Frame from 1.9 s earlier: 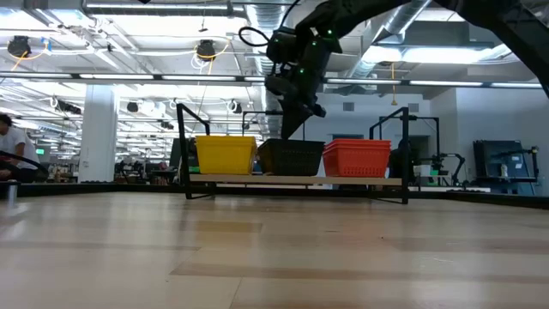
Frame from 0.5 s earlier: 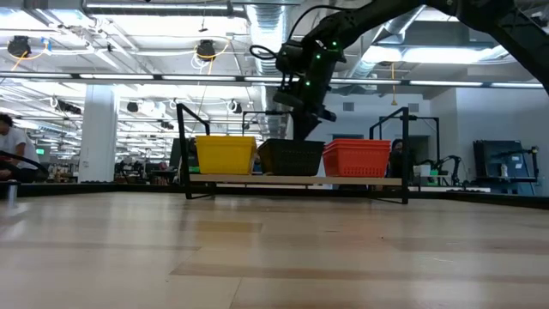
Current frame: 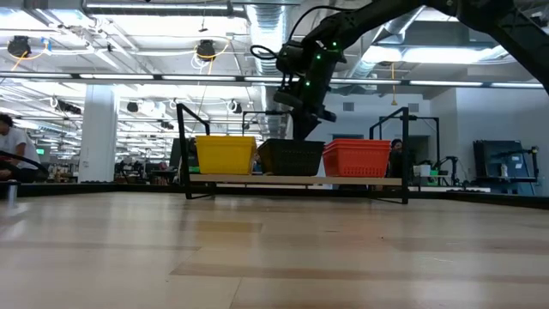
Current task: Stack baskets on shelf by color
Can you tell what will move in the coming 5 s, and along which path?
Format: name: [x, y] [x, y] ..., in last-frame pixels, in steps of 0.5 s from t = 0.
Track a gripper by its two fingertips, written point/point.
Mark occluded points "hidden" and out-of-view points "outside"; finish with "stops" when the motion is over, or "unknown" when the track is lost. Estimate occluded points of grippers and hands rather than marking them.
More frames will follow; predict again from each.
robot's left gripper: [151, 0]/[151, 0] [151, 0]/[151, 0] [151, 0]/[151, 0] [151, 0]/[151, 0] [145, 6]/[145, 6] [132, 57]/[132, 57] [126, 70]/[126, 70] [128, 84]/[128, 84] [131, 89]/[131, 89] [136, 95]/[136, 95] [136, 97]/[136, 97]
robot's right gripper: [293, 145]/[293, 145] [292, 157]/[292, 157] [294, 170]/[294, 170] [271, 132]/[271, 132] [276, 31]/[276, 31] outside outside outside outside [467, 2]/[467, 2] [464, 43]/[464, 43]

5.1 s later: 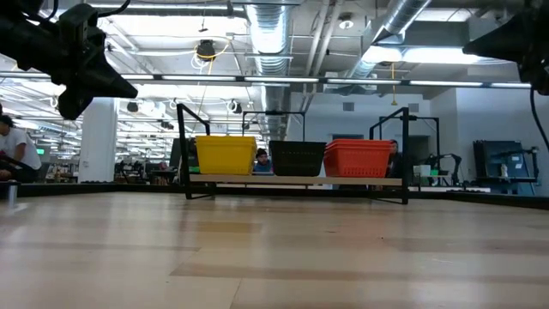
robot's left gripper: [136, 97]/[136, 97] [137, 97]/[137, 97] [136, 99]/[136, 99] [136, 99]/[136, 99] [137, 100]/[137, 100] [137, 100]/[137, 100] [137, 100]/[137, 100] [137, 100]/[137, 100] [137, 100]/[137, 100] [131, 108]/[131, 108] [138, 123]/[138, 123]
robot's right gripper: [463, 43]/[463, 43] [458, 53]/[458, 53] [459, 54]/[459, 54] outside [462, 11]/[462, 11] [468, 39]/[468, 39] [490, 44]/[492, 44] [480, 47]/[480, 47] [469, 22]/[469, 22] [471, 23]/[471, 23] [481, 47]/[481, 47]

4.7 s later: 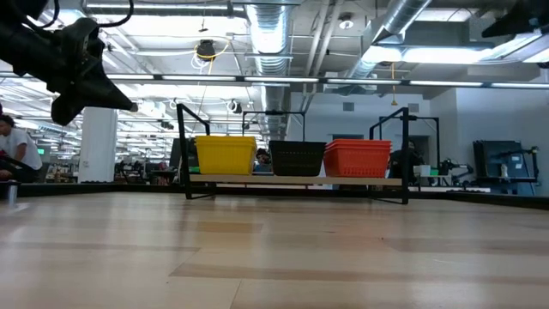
robot's left gripper: [130, 109]/[130, 109] [144, 110]/[144, 110] [152, 97]/[152, 97] [153, 106]/[153, 106] stops
robot's right gripper: [479, 32]/[479, 32] [478, 35]/[478, 35] [467, 2]/[467, 2] outside outside outside outside outside outside outside outside

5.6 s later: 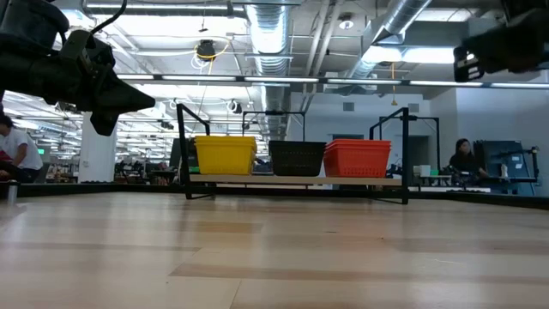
robot's right gripper: [465, 42]/[465, 42] [459, 30]/[459, 30] [449, 46]/[449, 46] [430, 82]/[430, 82] [439, 77]/[435, 80] stops

